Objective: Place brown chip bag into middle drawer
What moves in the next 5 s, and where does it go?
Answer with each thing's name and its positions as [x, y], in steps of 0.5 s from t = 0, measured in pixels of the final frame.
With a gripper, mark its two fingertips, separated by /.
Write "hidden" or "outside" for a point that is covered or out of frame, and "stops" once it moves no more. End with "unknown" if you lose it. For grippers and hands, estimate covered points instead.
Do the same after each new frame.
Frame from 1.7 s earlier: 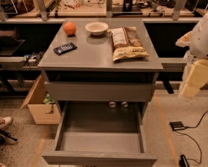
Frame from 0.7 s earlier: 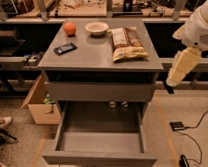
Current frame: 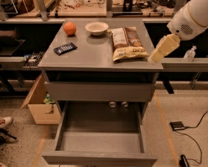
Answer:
robot gripper: [151, 62]/[150, 57] [146, 59]/[145, 54] [141, 55]/[140, 51] [129, 51]/[129, 47] [118, 48]/[119, 44] [112, 46]/[113, 40] [109, 44]/[112, 37] [109, 44]/[112, 37] [113, 43]/[115, 38] [117, 42]/[117, 39] [123, 41]/[122, 38]

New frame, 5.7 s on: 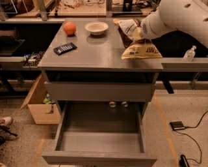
brown chip bag: [137, 39] [143, 49] [148, 59] [151, 75] [147, 84] [144, 91] [139, 106] [134, 120] [131, 127] [129, 133] [128, 135]
robot gripper: [132, 38]/[131, 37] [137, 48]/[137, 46] [143, 57]/[142, 54] [144, 73]/[144, 70] [141, 82]/[141, 79] [138, 90]/[138, 88] [134, 106]/[133, 103] [130, 121]/[129, 119] [129, 128]/[128, 126] [128, 135]/[127, 132] [127, 137]/[126, 135]

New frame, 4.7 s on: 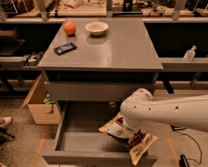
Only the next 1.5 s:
brown chip bag: [128, 135] [128, 136] [124, 138] [121, 139]
robot gripper: [127, 137]/[126, 135] [128, 138]/[125, 134] [127, 144]/[124, 133] [125, 149]/[124, 132]

